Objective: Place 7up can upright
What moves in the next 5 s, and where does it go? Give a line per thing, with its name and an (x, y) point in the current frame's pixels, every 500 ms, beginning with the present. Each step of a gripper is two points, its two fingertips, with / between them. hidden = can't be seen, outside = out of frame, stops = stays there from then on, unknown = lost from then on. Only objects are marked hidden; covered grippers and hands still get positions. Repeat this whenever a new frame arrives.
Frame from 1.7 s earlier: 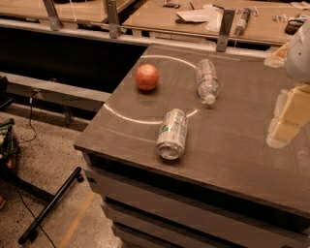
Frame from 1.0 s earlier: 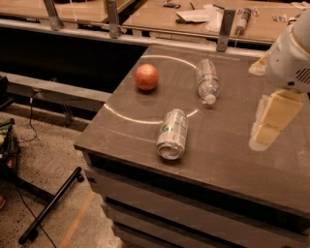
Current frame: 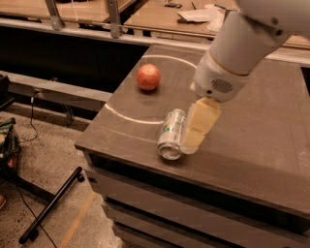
white and green 7up can: (172, 134) (172, 134) (172, 134) (172, 134) (172, 134) (173, 135) (175, 136) (177, 137) (182, 134) (186, 130) (189, 123)
robot gripper with yellow fingers: (188, 150)/(193, 88) (160, 149)/(181, 99) (144, 149)/(181, 106) (134, 148)/(186, 112) (128, 145)/(188, 114) (123, 142)/(187, 114) (131, 140)/(186, 116) (144, 139)/(182, 119) (155, 136)/(180, 117) (156, 132)/(178, 112) (158, 125)/(178, 106)

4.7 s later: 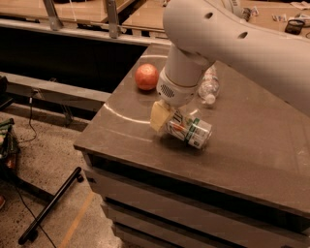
white and green 7up can: (187, 128) (190, 120) (192, 112) (193, 107) (201, 104) (204, 95) (205, 92) (205, 91) (209, 90) (220, 90) (228, 91)
robot gripper with yellow fingers: (157, 131)/(178, 111) (159, 123)/(178, 104) (161, 114)/(177, 97) (162, 107)/(176, 92) (173, 101)/(183, 86) (180, 87)/(188, 74) (185, 81)/(190, 68) (188, 80)/(190, 67) (195, 79)/(195, 66) (207, 78)/(209, 65) (217, 78)/(219, 65)

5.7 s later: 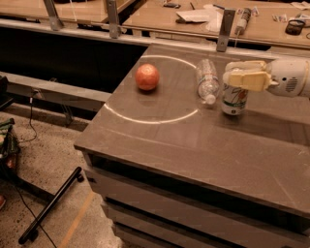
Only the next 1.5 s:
white and green 7up can: (235, 92) (240, 94) (244, 96) (248, 98)
robot gripper with yellow fingers: (226, 78)/(229, 67) (247, 83)/(248, 62) (267, 88)/(268, 58) (280, 91)/(280, 55)

